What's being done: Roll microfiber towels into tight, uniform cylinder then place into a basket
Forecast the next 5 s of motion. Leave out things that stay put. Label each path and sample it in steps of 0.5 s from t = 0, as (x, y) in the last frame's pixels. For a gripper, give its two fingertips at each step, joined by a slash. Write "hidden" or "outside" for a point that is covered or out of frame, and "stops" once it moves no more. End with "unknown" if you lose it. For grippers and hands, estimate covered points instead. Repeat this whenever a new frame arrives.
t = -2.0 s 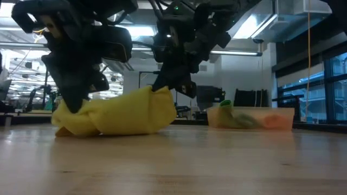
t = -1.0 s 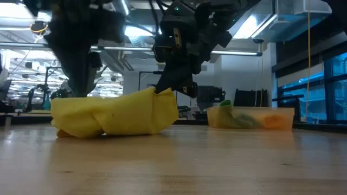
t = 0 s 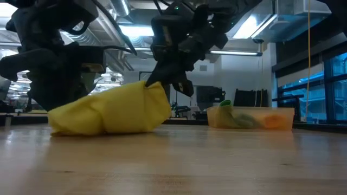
yellow microfiber towel: (114, 112) (109, 113) (109, 114) (112, 112) (115, 116) (118, 122) (121, 118) (123, 114) (124, 113) (124, 117) (122, 120)
robot's left gripper: (74, 137)/(71, 137) (75, 137)/(70, 137) (75, 108)/(71, 106) (107, 48)/(105, 43) (103, 102)/(101, 102) (81, 125)/(78, 126) (80, 130)/(77, 131) stops
robot's right gripper: (148, 86)/(148, 86) (151, 114)/(151, 115) (153, 118)/(153, 118) (153, 118)/(153, 118) (153, 118)/(153, 118) (154, 118)/(154, 118) (148, 102)/(148, 102) (149, 94)/(149, 95) (145, 87)/(146, 90) (139, 87)/(136, 89) (130, 117)/(128, 115)

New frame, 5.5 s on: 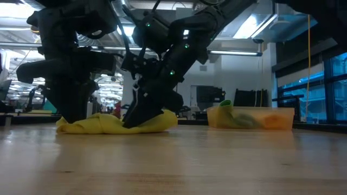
yellow microfiber towel: (119, 122) (112, 120) (105, 118) (138, 117) (150, 99) (199, 78) (245, 67) (269, 90) (270, 107) stops
robot's left gripper: (79, 131)/(75, 132) (80, 128)/(76, 128) (53, 92)/(49, 91) (58, 51)/(55, 49) (52, 20)/(49, 15) (60, 21)/(58, 17) (81, 13)/(79, 9) (106, 8)/(106, 4) (114, 9)/(115, 7) (115, 11)/(115, 9) (115, 12)/(116, 10)
robot's right gripper: (129, 133)/(127, 129) (133, 142)/(133, 141) (122, 130)/(123, 130) (143, 121)/(143, 121) (151, 95)/(151, 95) (195, 73)/(196, 73) (245, 62)/(245, 62) (265, 92)/(266, 91) (268, 111)/(269, 111) (260, 114)/(265, 113) (253, 95)/(264, 94)

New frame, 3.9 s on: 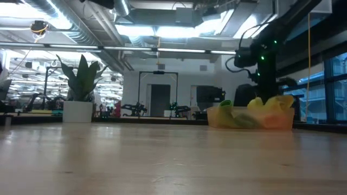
robot's left gripper: (114, 9)/(114, 6) (115, 11)/(115, 9) (115, 12)/(116, 10) outside outside outside (85, 16)/(85, 16) (90, 37)/(90, 37) (92, 46)/(92, 46) stops
robot's right gripper: (265, 107)/(265, 107) (261, 114)/(265, 114) (252, 102)/(263, 102) (254, 62)/(255, 62) (254, 21)/(254, 21) (252, 34)/(252, 34) (270, 56)/(270, 56) (270, 48)/(270, 48) (270, 48)/(270, 48) (269, 49)/(269, 50) (269, 49)/(269, 50)

